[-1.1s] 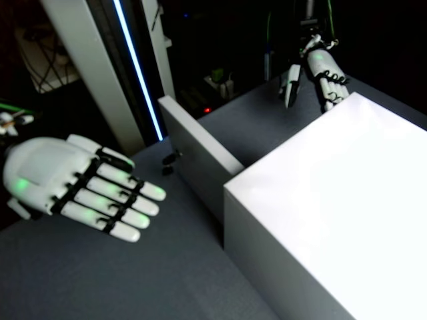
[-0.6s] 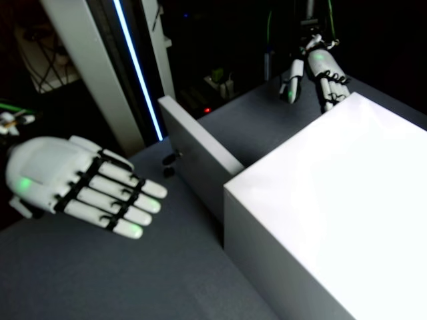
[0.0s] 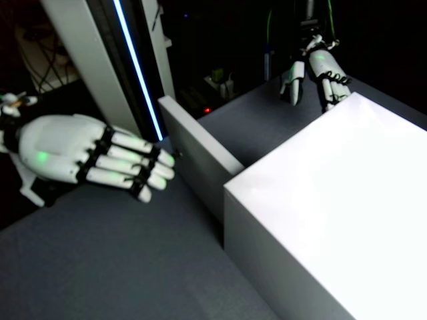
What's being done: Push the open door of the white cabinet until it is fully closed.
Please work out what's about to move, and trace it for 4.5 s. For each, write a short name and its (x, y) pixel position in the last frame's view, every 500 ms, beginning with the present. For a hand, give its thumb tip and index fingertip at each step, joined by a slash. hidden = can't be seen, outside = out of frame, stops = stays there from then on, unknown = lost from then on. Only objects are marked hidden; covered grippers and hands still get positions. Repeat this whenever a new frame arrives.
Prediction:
white cabinet door: (202, 165) (211, 161) (235, 155) (254, 154) (258, 155) (272, 161) hidden hidden hidden hidden
left robot hand: (141, 144)/(173, 163) (157, 138)/(187, 148) (181, 136)/(207, 140) (200, 135)/(226, 137) (218, 134)/(245, 137) (237, 139)/(264, 139) (234, 139)/(262, 137) (216, 132)/(247, 131) (195, 132)/(229, 136) (161, 157)/(197, 181)
right robot hand: (294, 104)/(332, 112) (295, 103)/(333, 111) (299, 102)/(337, 108) (302, 99)/(343, 104) (305, 96)/(347, 101) (306, 93)/(350, 99) (306, 92)/(351, 97) (307, 91)/(352, 96) (307, 90)/(353, 95) (310, 89)/(357, 92)

